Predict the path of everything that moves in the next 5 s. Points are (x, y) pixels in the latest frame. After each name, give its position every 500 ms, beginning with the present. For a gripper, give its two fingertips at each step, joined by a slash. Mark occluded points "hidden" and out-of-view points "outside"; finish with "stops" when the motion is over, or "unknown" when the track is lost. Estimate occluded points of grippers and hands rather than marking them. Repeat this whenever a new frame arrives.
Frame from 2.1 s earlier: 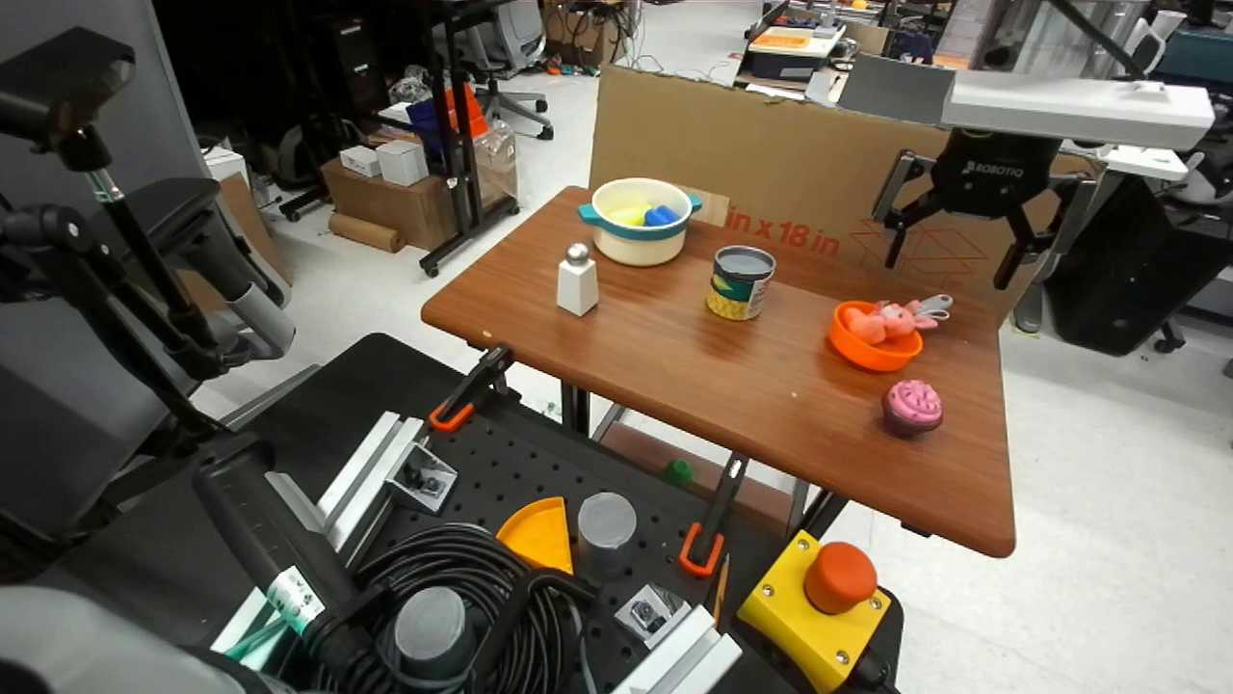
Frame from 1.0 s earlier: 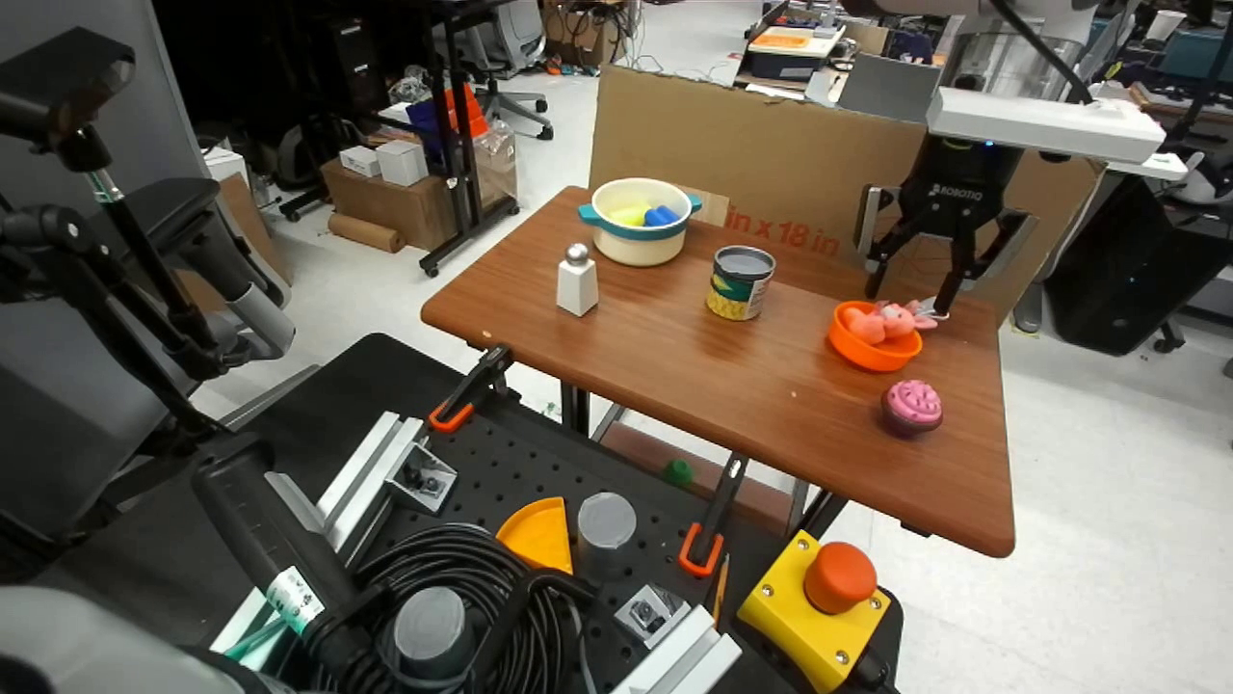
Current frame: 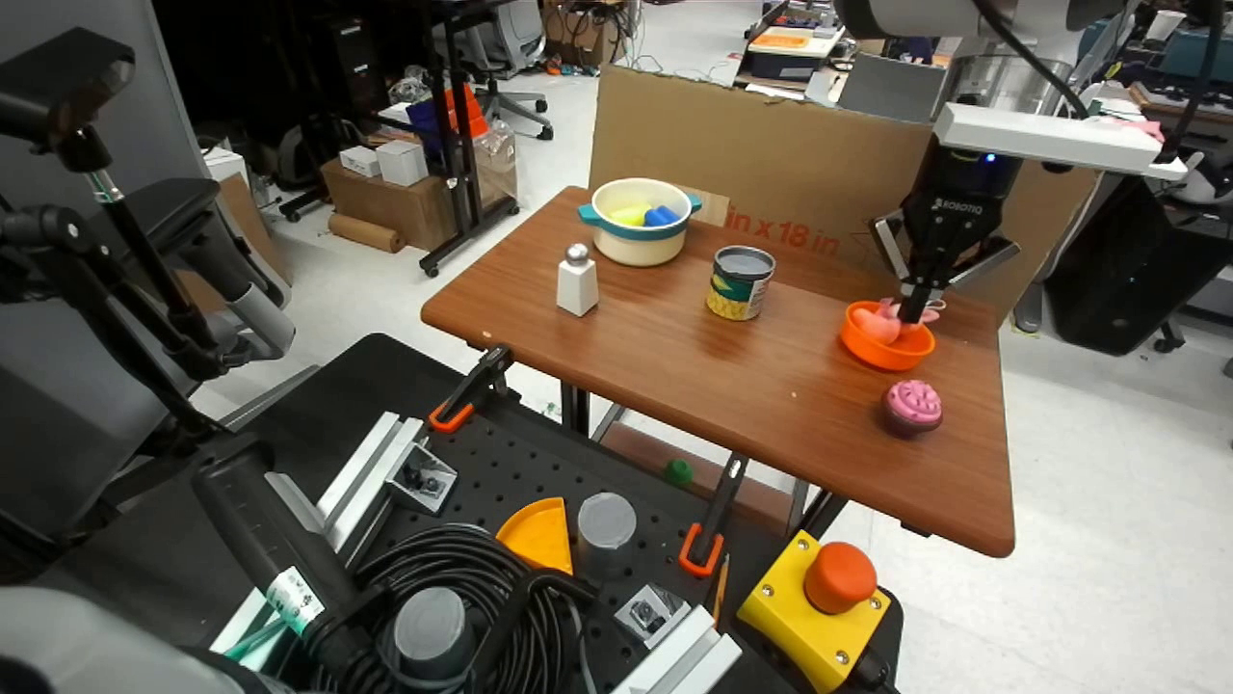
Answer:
gripper: (909, 322)/(908, 322) (912, 312)/(911, 312) (915, 295)/(900, 294) (942, 294)/(876, 289) (962, 294)/(871, 289) (964, 307)/(871, 301) (980, 324)/(893, 316) (967, 345)/(931, 341) (990, 340)/(911, 331) (999, 334)/(902, 323) (989, 326)/(894, 317)

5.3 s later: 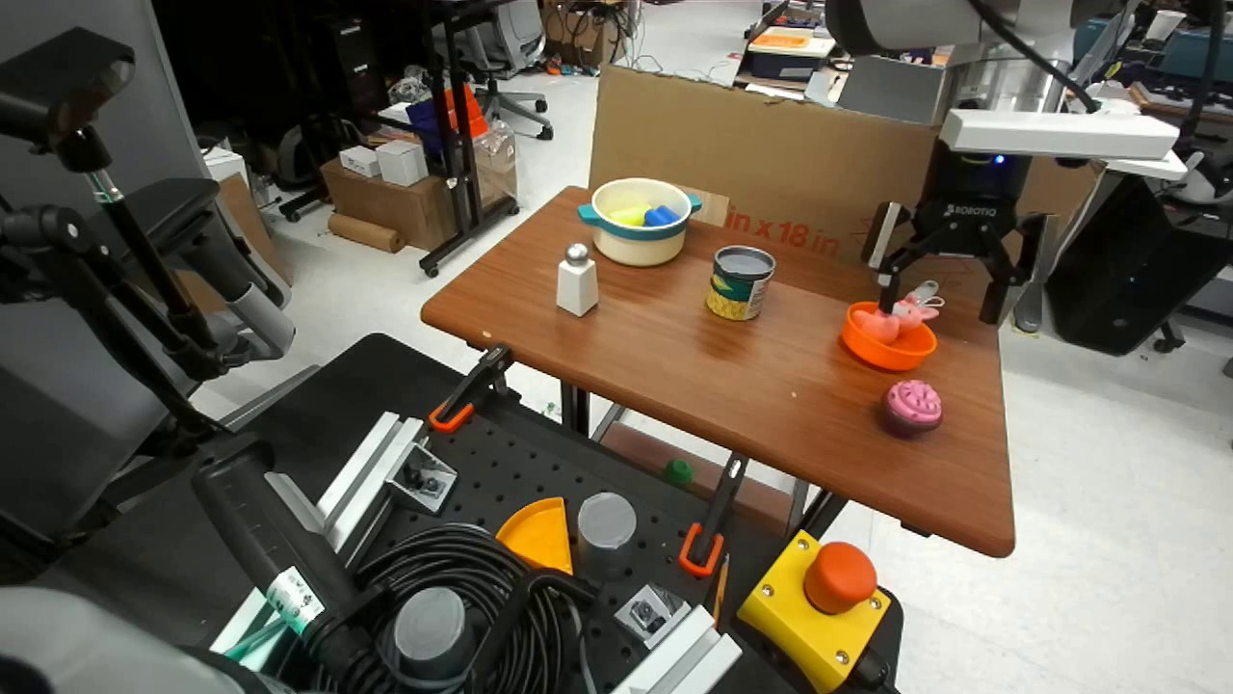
gripper: (985, 323)/(891, 314) (978, 312)/(886, 305) (975, 304)/(885, 299) (975, 303)/(886, 299) (972, 303)/(884, 299) (954, 295)/(869, 295) (941, 291)/(858, 292) (942, 288)/(859, 290) (942, 289)/(859, 292) (954, 287)/(867, 292) (957, 297)/(868, 301)

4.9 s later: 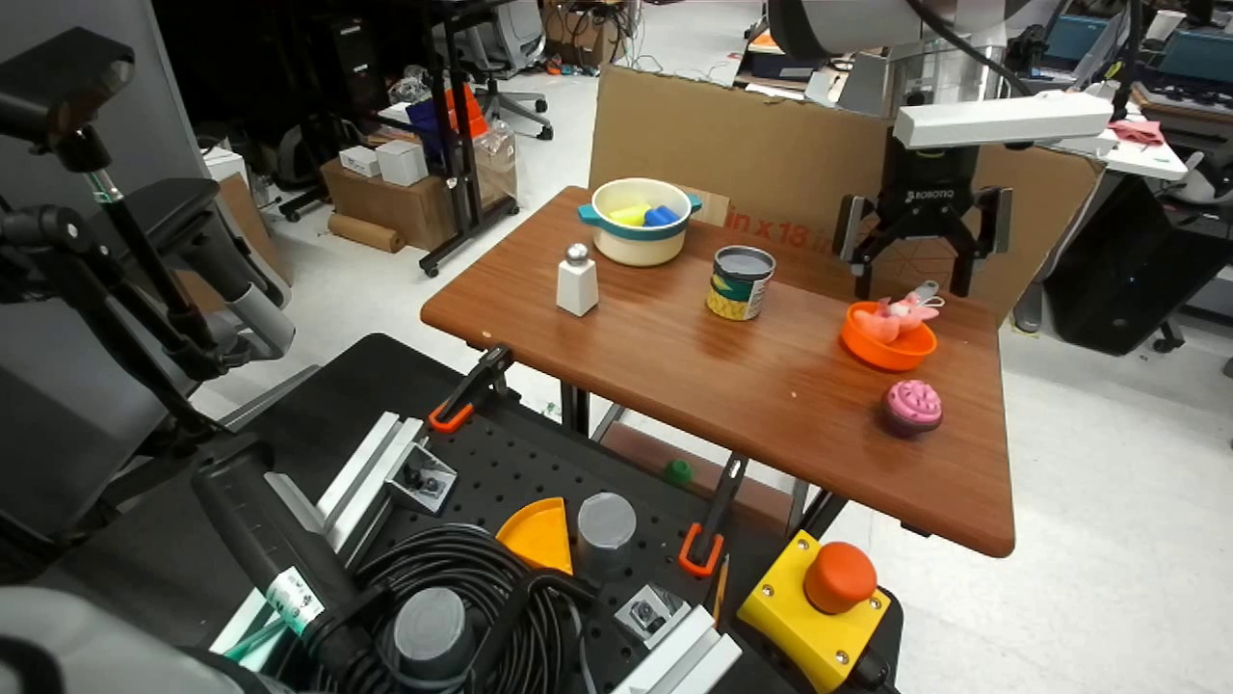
gripper: (956, 295)/(867, 299) (969, 305)/(877, 308) (976, 312)/(883, 314) (977, 309)/(884, 312) (978, 307)/(886, 310) (974, 299)/(884, 304) (972, 295)/(884, 301) (969, 302)/(883, 307) (967, 310)/(883, 314) (962, 306)/(879, 311) (953, 304)/(872, 309)

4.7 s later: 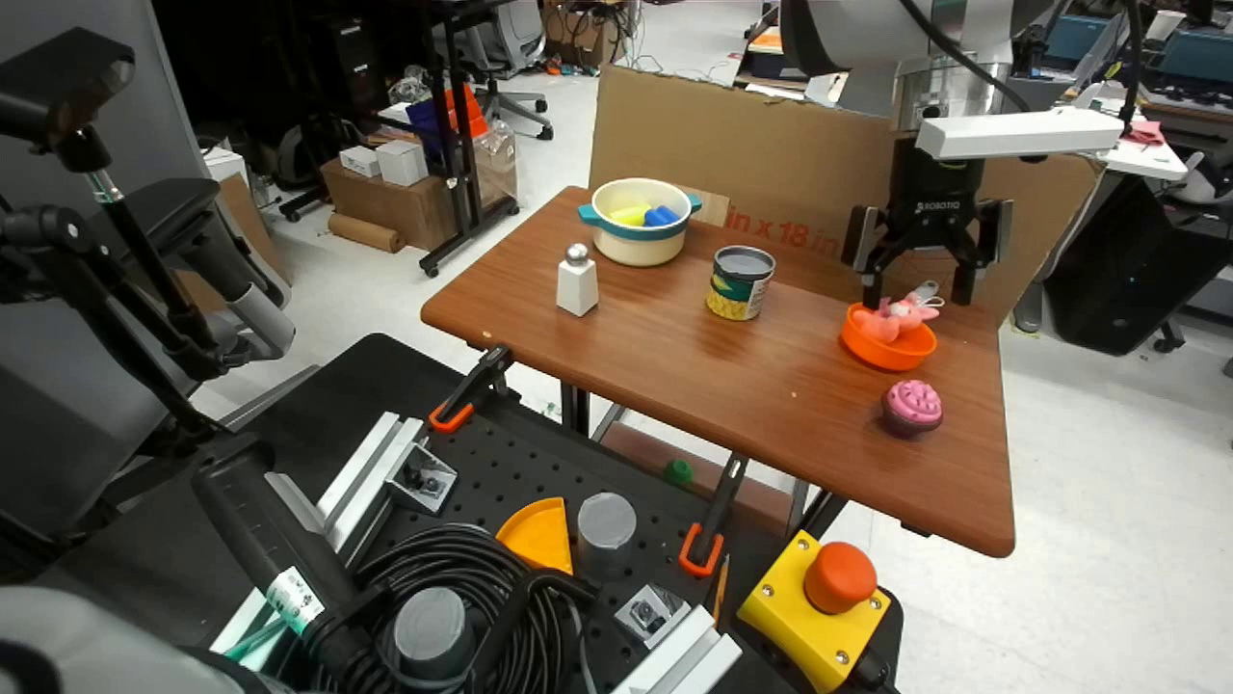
gripper: (958, 304)/(876, 310) (950, 305)/(869, 310) (948, 304)/(868, 310) (954, 306)/(873, 311) (962, 308)/(880, 313) (959, 311)/(877, 316) (945, 326)/(880, 329) (920, 335)/(901, 336) (914, 335)/(908, 336) (922, 325)/(916, 325) (919, 316)/(913, 317)

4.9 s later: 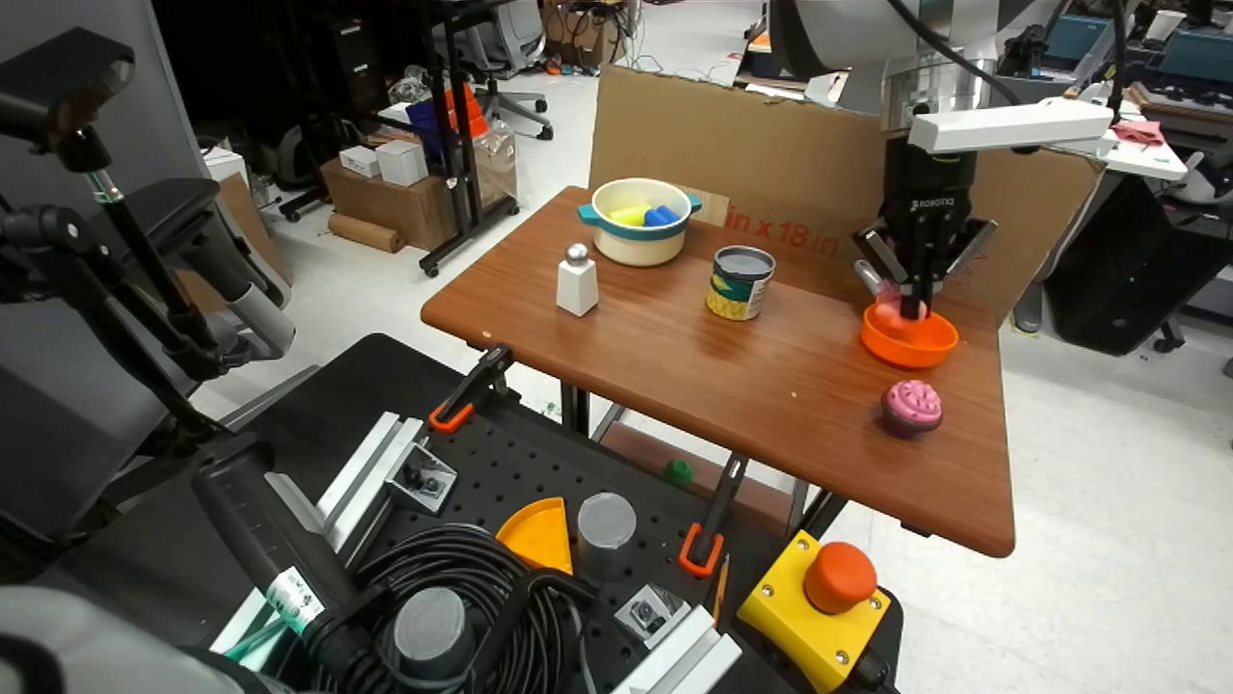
pink plush toy: (904, 305) (904, 301) (904, 297) (901, 286) (898, 272) (897, 261) (908, 277) (917, 286) (918, 276) (876, 238) (852, 216)
gripper: (920, 317)/(913, 318) (918, 315)/(912, 316) (927, 309)/(921, 310) (923, 305)/(916, 306) (914, 280)/(907, 281) (919, 263)/(912, 265) (932, 276)/(925, 277) (933, 303)/(926, 303) (917, 292)/(909, 291) (880, 248)/(873, 247) (860, 222)/(853, 222)

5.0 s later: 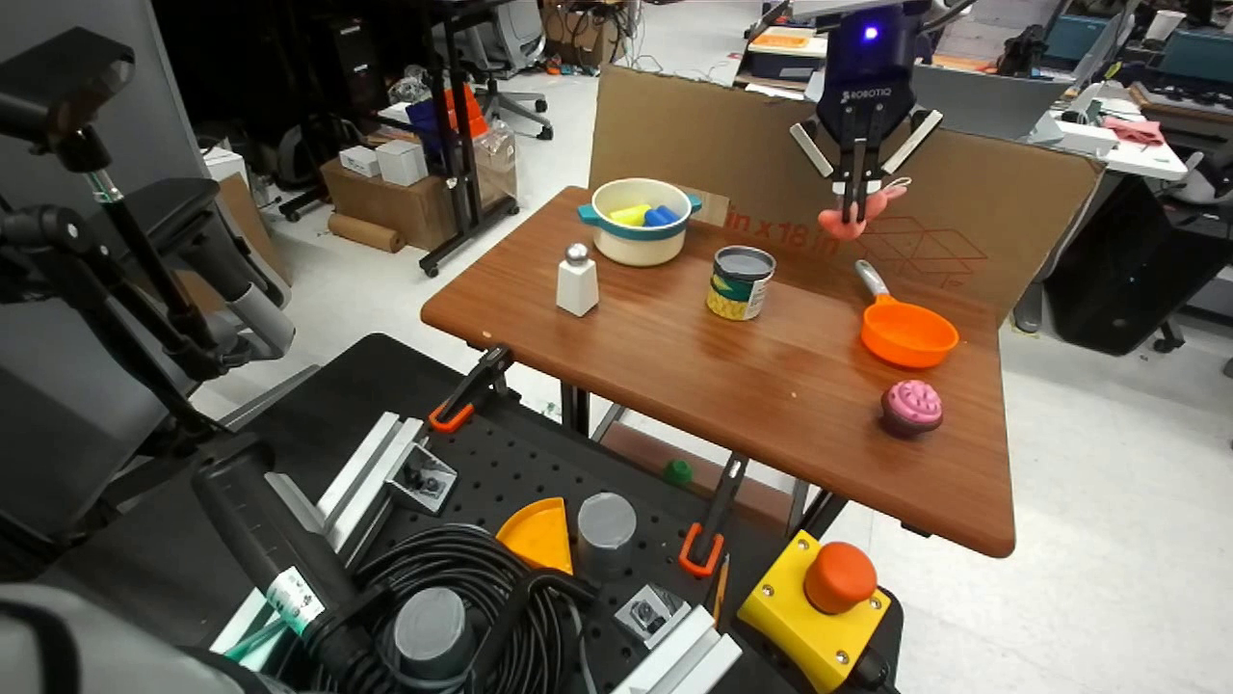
pink plush toy: (852, 216) (853, 194) (850, 193) (858, 197) (838, 196) (835, 197) (845, 215) (852, 238) (852, 250) (843, 284) (836, 310)
gripper: (860, 222)/(853, 222) (863, 202)/(856, 203) (857, 201)/(850, 202) (863, 211)/(856, 210) (845, 203)/(838, 202) (831, 203)/(825, 203) (851, 222)/(845, 222) (855, 249)/(848, 249) (860, 259)/(853, 260) (876, 261)/(830, 268) (912, 234)/(815, 251)

